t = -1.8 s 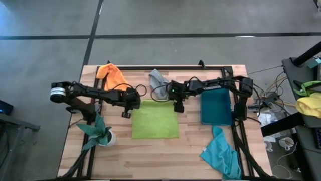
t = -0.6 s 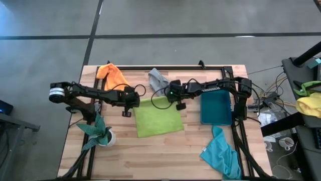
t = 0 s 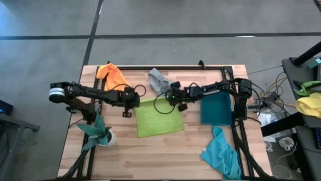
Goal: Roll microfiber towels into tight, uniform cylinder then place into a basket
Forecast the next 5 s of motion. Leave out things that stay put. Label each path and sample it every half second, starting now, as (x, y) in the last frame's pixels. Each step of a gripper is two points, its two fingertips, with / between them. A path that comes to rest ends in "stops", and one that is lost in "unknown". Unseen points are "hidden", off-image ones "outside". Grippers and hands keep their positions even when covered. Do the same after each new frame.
robot's left gripper: (133, 103)/(133, 103) (134, 105)/(134, 106) (133, 106)/(133, 108) (133, 106)/(132, 109) (132, 106)/(132, 109) (127, 102)/(126, 105) (135, 101)/(136, 106) (139, 103)/(141, 108) (141, 101)/(143, 106) (137, 101)/(139, 105) (137, 101)/(139, 106)
robot's right gripper: (174, 96)/(174, 96) (175, 99)/(174, 97) (176, 100)/(174, 97) (167, 97)/(166, 94) (151, 103)/(151, 103) (153, 105)/(153, 105) (156, 103)/(156, 103) (165, 102)/(165, 101) (169, 95)/(169, 94) (168, 95)/(168, 95) (174, 98)/(173, 94)

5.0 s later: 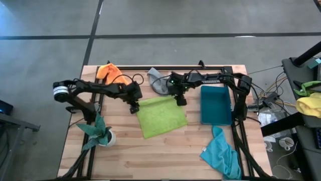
green microfiber towel: (160, 117) (160, 117) (160, 117) (160, 117) (160, 117) (161, 115) (160, 121) (157, 137) (160, 133) (162, 131) (162, 130)
robot's left gripper: (138, 101)/(139, 106) (136, 101)/(136, 106) (133, 102)/(133, 108) (135, 101)/(136, 104) (134, 102)/(134, 102) (134, 102)/(134, 102) (135, 101)/(135, 101) (139, 113)/(139, 113) (139, 112)/(139, 112) (142, 111)/(142, 111) (142, 109)/(142, 109)
robot's right gripper: (174, 99)/(173, 94) (174, 99)/(173, 95) (173, 100)/(172, 96) (173, 98)/(172, 95) (171, 101)/(171, 97) (171, 96)/(171, 94) (175, 102)/(175, 102) (175, 128)/(175, 128) (178, 113)/(178, 113) (179, 112)/(179, 111) (181, 116)/(179, 112)

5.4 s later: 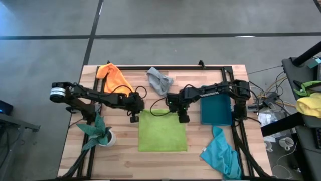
green microfiber towel: (162, 130) (162, 130) (162, 130) (163, 129) (163, 129) (164, 127) (164, 126) (165, 124) (165, 122) (166, 120) (168, 122)
robot's right gripper: (179, 114)/(179, 112) (180, 112)/(180, 112) (182, 109)/(182, 109) (182, 108)/(182, 108) (184, 109)/(183, 106) (182, 111)/(182, 107) (182, 109)/(181, 107) (181, 100)/(181, 100) (181, 97)/(181, 97) (181, 99)/(181, 98) (182, 100)/(182, 97)

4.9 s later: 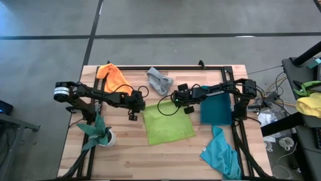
green microfiber towel: (168, 122) (168, 122) (168, 122) (168, 122) (168, 122) (168, 122) (168, 122) (168, 122) (168, 122) (169, 118) (170, 112)
robot's left gripper: (142, 107)/(142, 108) (144, 107)/(143, 108) (142, 107)/(142, 111) (142, 99)/(143, 104) (143, 100)/(145, 105) (144, 102)/(145, 104) (147, 95)/(147, 97) (150, 99)/(151, 103) (150, 98)/(151, 102) (149, 102)/(151, 105) (150, 102)/(150, 102)
robot's right gripper: (183, 100)/(182, 98) (182, 100)/(182, 97) (181, 103)/(181, 98) (180, 99)/(179, 95) (179, 101)/(179, 97) (170, 97)/(170, 93) (172, 100)/(171, 98) (172, 101)/(172, 100) (172, 100)/(172, 100) (172, 100)/(172, 100) (172, 97)/(172, 97)

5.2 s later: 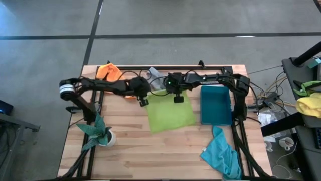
robot's left gripper: (147, 92)/(147, 92) (149, 91)/(149, 91) (155, 90)/(155, 95) (155, 91)/(156, 95) (154, 91)/(155, 95) (154, 94)/(154, 94) (154, 91)/(154, 91) (154, 91)/(154, 91) stops
robot's right gripper: (173, 89)/(173, 89) (175, 93)/(175, 93) (174, 94)/(174, 94) (175, 94)/(175, 94) (176, 93)/(176, 93) (177, 90)/(177, 90) (178, 92)/(178, 89) (179, 90)/(179, 89) (180, 88)/(180, 88) (181, 92)/(181, 92) (181, 95)/(181, 95)

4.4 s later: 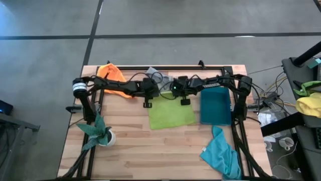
green microfiber towel: (171, 109) (169, 109) (168, 110) (168, 110) (167, 111) (167, 112) (167, 112) (167, 113) (167, 113) (165, 112) (165, 112)
robot's right gripper: (181, 91)/(181, 91) (182, 95)/(182, 95) (182, 93)/(182, 93) (181, 97)/(181, 97) (181, 99)/(181, 97) (181, 100)/(181, 97) stops

